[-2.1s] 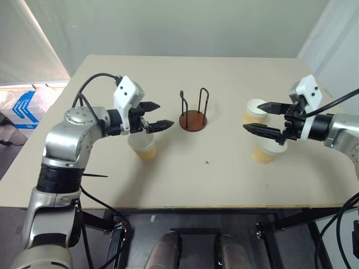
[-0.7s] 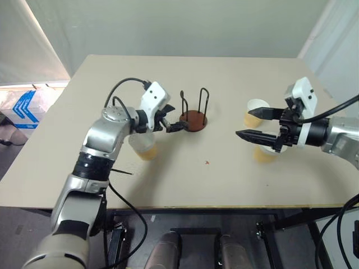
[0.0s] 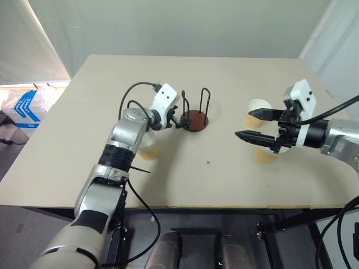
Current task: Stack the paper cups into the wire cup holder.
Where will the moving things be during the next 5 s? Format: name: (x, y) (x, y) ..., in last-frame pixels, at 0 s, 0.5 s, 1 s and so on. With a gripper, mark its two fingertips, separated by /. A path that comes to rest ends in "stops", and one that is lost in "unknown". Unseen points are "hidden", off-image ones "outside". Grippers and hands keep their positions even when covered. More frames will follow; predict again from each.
wire cup holder with wooden base: (194, 113) (194, 113) (200, 111) (214, 139) (223, 154) (222, 154) stops
yellow and white paper cup: (257, 113) (257, 113) (257, 113) (257, 113) (257, 113) (257, 113) (257, 113) (257, 113) (259, 112) (258, 107) (249, 104)
left gripper: (178, 107)/(192, 120) (188, 105)/(200, 116) (200, 105)/(202, 108) (213, 132)/(214, 134) (223, 147)/(224, 150) (215, 135)/(219, 146) (206, 120)/(212, 140) (195, 110)/(203, 135) (187, 114)/(196, 139) (181, 116)/(190, 142) (174, 118)/(181, 144)
right gripper: (248, 113)/(234, 133) (248, 115)/(234, 134) (254, 116)/(241, 136) (284, 107)/(273, 134) (279, 113)/(269, 141) (272, 108)/(262, 135) (265, 100)/(255, 125) (261, 99)/(253, 120) (259, 106)/(255, 119) (258, 111)/(254, 116) (255, 109)/(247, 118)

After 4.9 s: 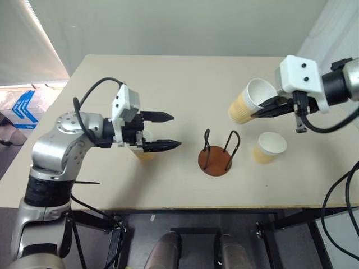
yellow and white paper cup: (252, 101) (234, 115) (224, 134) (221, 142) (219, 147) (219, 147) (222, 148) (223, 149) (224, 150) stops
yellow and white paper cup: (142, 145) (142, 145) (142, 145) (141, 145) (139, 145) (139, 145) (150, 132) (179, 131) (208, 129) (231, 130) (231, 143)
left gripper: (174, 118)/(182, 143) (171, 119)/(177, 144) (171, 115)/(177, 141) (153, 124)/(155, 150) (142, 131)/(139, 157) (148, 142)/(145, 154) (153, 136)/(155, 140) (180, 134)/(181, 140) (207, 132)/(207, 139) (228, 133)/(228, 141) (236, 147)/(229, 155)
right gripper: (259, 105)/(251, 115) (238, 122)/(234, 130) (227, 134)/(228, 143) (230, 117)/(228, 130) (233, 104)/(228, 122) (239, 109)/(234, 127) (245, 112)/(240, 130) (260, 110)/(254, 129) (275, 108)/(268, 128) (287, 105)/(279, 126) (286, 107)/(278, 127)

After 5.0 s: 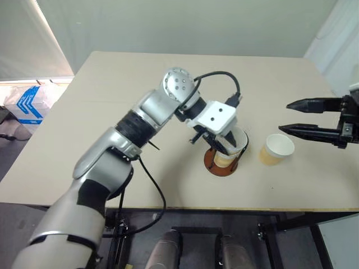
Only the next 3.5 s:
yellow and white paper cup: (231, 143) (226, 145) (226, 145) (223, 144) stops
yellow and white paper cup: (271, 148) (271, 148) (271, 148) (270, 147) (256, 130) (240, 109) (232, 127) (224, 141)
left gripper: (236, 147)/(229, 155) (237, 81)/(231, 112) (171, 114)/(173, 137) (171, 116)/(174, 138) (171, 114)/(174, 136) (171, 111)/(173, 133) (169, 112)/(172, 134) (166, 110)/(172, 132)
right gripper: (286, 107)/(278, 127) (279, 123)/(269, 150) (265, 137)/(259, 163) (266, 146)/(261, 160) (256, 133)/(251, 143) (242, 115)/(237, 124) (234, 132)/(231, 140) (245, 78)/(236, 103)

